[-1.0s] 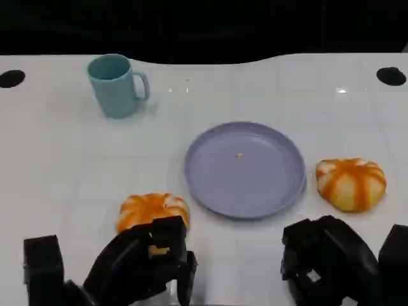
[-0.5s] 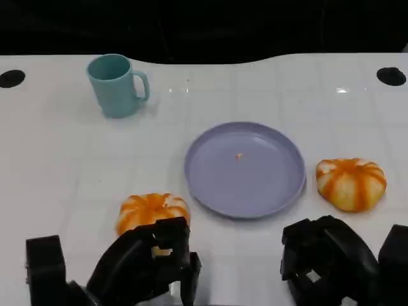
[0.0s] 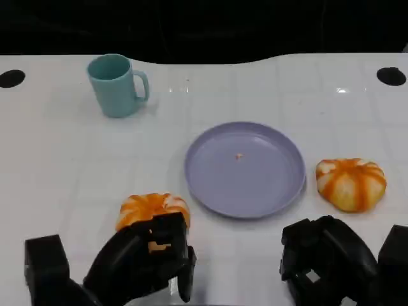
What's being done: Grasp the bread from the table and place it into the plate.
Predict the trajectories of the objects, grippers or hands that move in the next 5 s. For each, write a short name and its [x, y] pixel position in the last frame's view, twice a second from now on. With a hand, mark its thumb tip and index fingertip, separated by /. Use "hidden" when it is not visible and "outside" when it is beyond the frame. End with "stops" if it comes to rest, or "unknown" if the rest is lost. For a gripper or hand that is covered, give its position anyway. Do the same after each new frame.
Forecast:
orange striped bread roll: [154, 224] [154, 224] [154, 224] [154, 224] [154, 224] [154, 222] [150, 217] [148, 204] [147, 186] [145, 167] [187, 147]
left robot hand: [192, 251]/[186, 300] [188, 265]/[201, 243] [174, 262]/[193, 191] [171, 254]/[187, 197] [169, 247]/[182, 203] [166, 238]/[175, 207] [159, 233]/[171, 209] [156, 222]/[169, 197] [154, 207]/[168, 178] [152, 192]/[167, 159] [194, 171]/[211, 140]

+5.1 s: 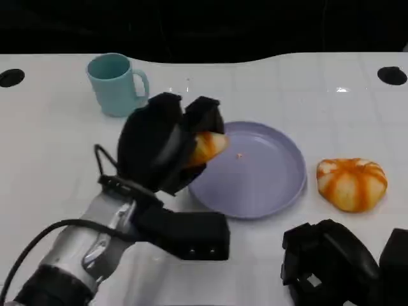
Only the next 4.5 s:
orange striped bread roll: [195, 143] [238, 140] [247, 151] [256, 171] [247, 182] stops
left robot hand: [202, 166]/[219, 136] [244, 166]/[265, 135] [244, 179]/[270, 137] [238, 180]/[265, 129] [234, 176]/[259, 128] [225, 200]/[242, 167] [216, 225]/[226, 207] [206, 240]/[210, 242] [194, 242]/[197, 271] [184, 244]/[186, 293]

